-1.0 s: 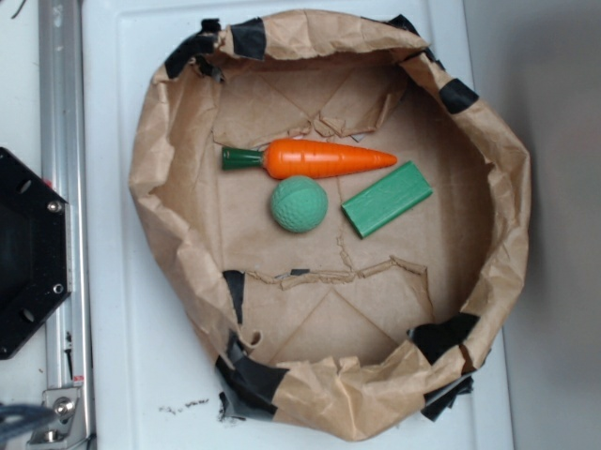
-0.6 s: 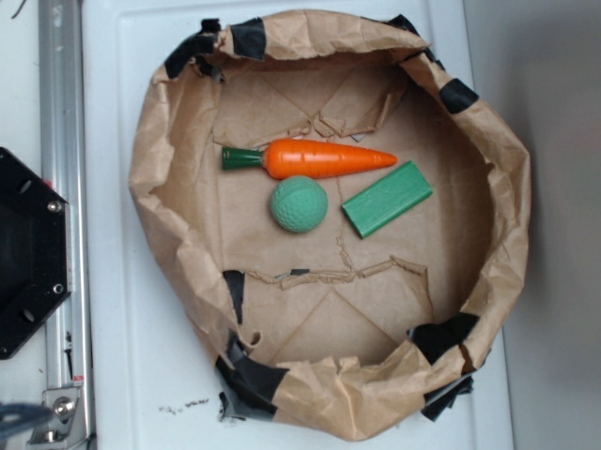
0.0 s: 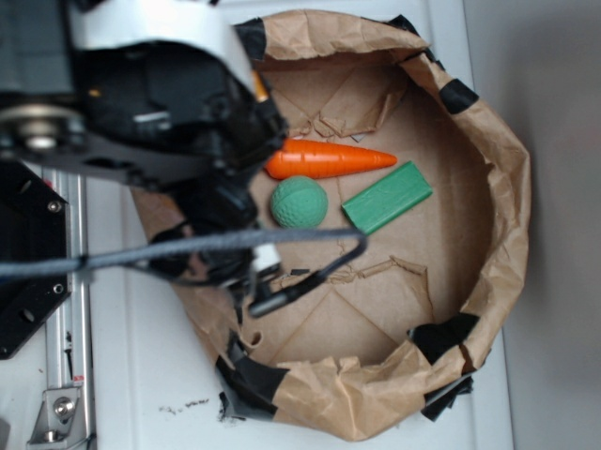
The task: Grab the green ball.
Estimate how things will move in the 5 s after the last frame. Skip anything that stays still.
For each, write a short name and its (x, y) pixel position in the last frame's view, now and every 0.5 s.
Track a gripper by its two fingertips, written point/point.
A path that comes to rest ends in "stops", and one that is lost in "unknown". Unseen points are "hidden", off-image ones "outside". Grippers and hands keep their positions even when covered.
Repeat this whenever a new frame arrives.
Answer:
green ball: (299, 203) (299, 203) (306, 215) (300, 216) (296, 217) (298, 216) (297, 216) (304, 219) (294, 233) stops
orange toy carrot: (310, 158) (310, 158) (338, 147) (340, 161) (342, 169) (342, 169) (342, 169) (373, 176) hidden hidden hidden
black robot gripper: (218, 242)/(193, 159) (300, 236)/(268, 164) (327, 238)/(295, 175) (331, 218)/(307, 168) (332, 207)/(314, 161) (324, 229)/(299, 167) (322, 238)/(293, 172) (340, 245)/(308, 183) (319, 239)/(300, 205) (312, 232)/(294, 185) (309, 236)/(291, 164)

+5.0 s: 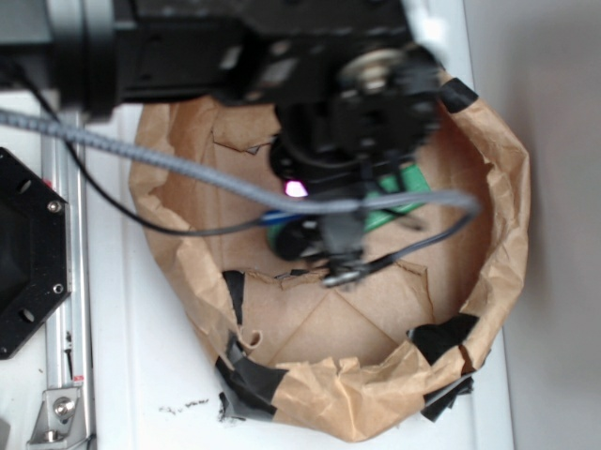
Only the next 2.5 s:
green ball: (293, 233) (293, 233) (300, 232) (293, 234) (294, 224) (311, 220)
green rectangular block: (388, 198) (388, 198) (405, 199) (405, 199) (405, 199) hidden
black robot gripper: (309, 236)/(291, 164) (300, 246)/(284, 176) (320, 257)/(305, 191) (313, 241)/(303, 205) (316, 235)/(307, 199) (338, 244)/(330, 206)

